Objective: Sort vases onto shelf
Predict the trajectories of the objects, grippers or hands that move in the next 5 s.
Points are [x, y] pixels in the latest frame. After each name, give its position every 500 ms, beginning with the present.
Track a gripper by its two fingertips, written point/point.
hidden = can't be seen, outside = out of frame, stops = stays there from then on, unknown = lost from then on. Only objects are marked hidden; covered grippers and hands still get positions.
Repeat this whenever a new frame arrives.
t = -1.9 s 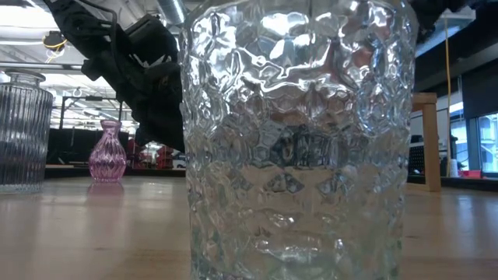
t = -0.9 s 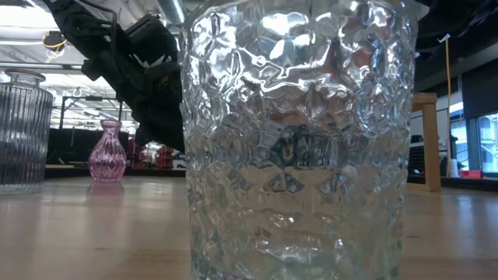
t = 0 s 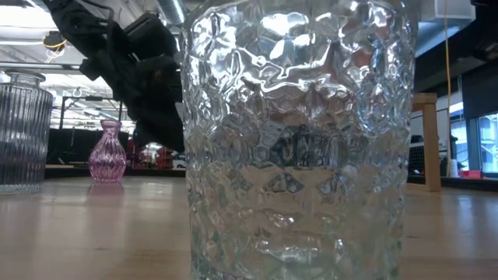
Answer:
clear teardrop glass vase: hidden hidden hidden hidden hidden [480, 155] [442, 154] [406, 154] hidden hidden hidden
robot's left gripper: [183, 149]/[185, 141] [181, 151]/[184, 143] [180, 151]/[183, 143] [180, 151]/[183, 143] [180, 151]/[183, 142] [180, 150]/[183, 142] [180, 150]/[183, 142] [179, 151]/[181, 142] [178, 151]/[180, 143] [178, 151]/[179, 143] [174, 156]/[174, 150]
robot's right gripper: outside outside outside outside outside outside/[465, 113] [417, 100]/[400, 109] [377, 116]/[369, 121] [352, 89]/[350, 92] [270, 7]/[271, 11] [245, 18]/[248, 19]

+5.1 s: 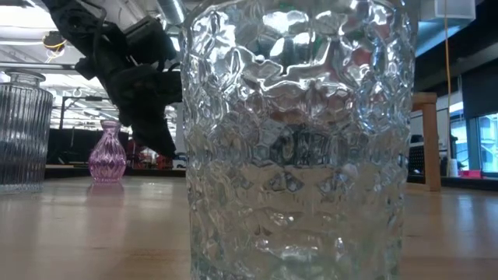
robot's left gripper: [172, 157]/[172, 150] [157, 164]/[155, 157] [157, 164]/[155, 157] [158, 164]/[155, 158] [156, 165]/[153, 160] [170, 109]/[169, 104] [92, 97]/[94, 95] [83, 115]/[87, 110] [95, 132]/[107, 128] [108, 153]/[121, 152] [119, 148]/[128, 146]
robot's right gripper: [240, 23]/[244, 24] [240, 53]/[245, 54] [242, 62]/[247, 64] [235, 58]/[247, 61] [231, 25]/[245, 26] outside outside outside outside outside outside

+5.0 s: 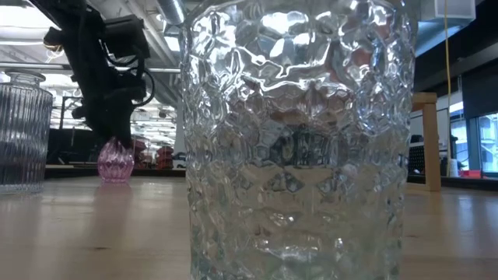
pink glass vase: [115, 153] [138, 79] hidden hidden hidden hidden hidden hidden hidden hidden hidden
robot's left gripper: [119, 148]/[128, 146] [143, 72]/[150, 65] outside outside [284, 33]/[295, 24] [282, 48]/[294, 41] outside outside outside outside outside
robot's right gripper: outside outside outside outside outside outside outside outside outside outside outside/[284, 0]

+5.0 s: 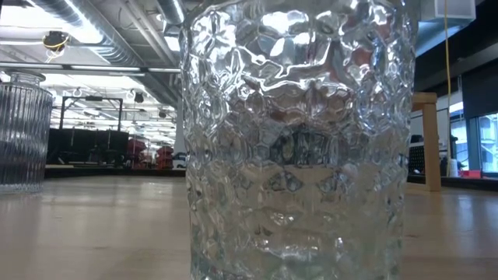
robot's right gripper: outside/[284, 0] outside [266, 34]/[284, 41] [265, 60]/[285, 62] [274, 73]/[294, 73] [270, 77]/[295, 76] [268, 56]/[290, 53] [261, 2]/outside outside [310, 35]/[311, 35] [309, 67]/[309, 67]

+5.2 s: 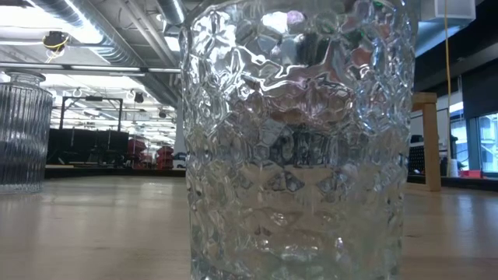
robot's left gripper: outside outside outside outside outside outside outside [183, 1]/outside [184, 1]/outside [194, 8]/[200, 3] [198, 11]/[203, 5]
robot's right gripper: [309, 72]/[309, 72] [304, 76]/[304, 76] [304, 80]/[304, 80] [293, 72]/[293, 72] [292, 77]/[292, 77] [293, 81]/[293, 81] [290, 80]/[290, 80] [302, 23]/[302, 23] outside outside outside

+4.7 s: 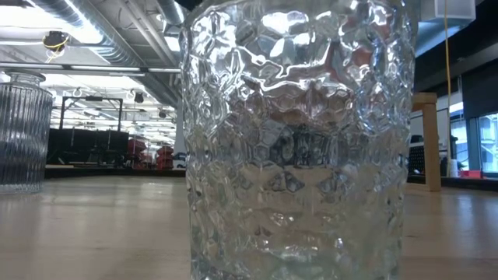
pink glass vase: hidden hidden hidden hidden hidden hidden hidden [350, 39] [323, 148] [364, 172] [375, 177]
robot's left gripper: [195, 12]/[201, 7] [199, 10]/[205, 4] [199, 10]/[205, 4] [199, 10]/[205, 4] [201, 8]/[208, 2] [202, 8]/[209, 1] [205, 5]/outside [202, 8]/[208, 2] [196, 12]/[202, 8] [193, 15]/[199, 11] [187, 19]/[193, 15]

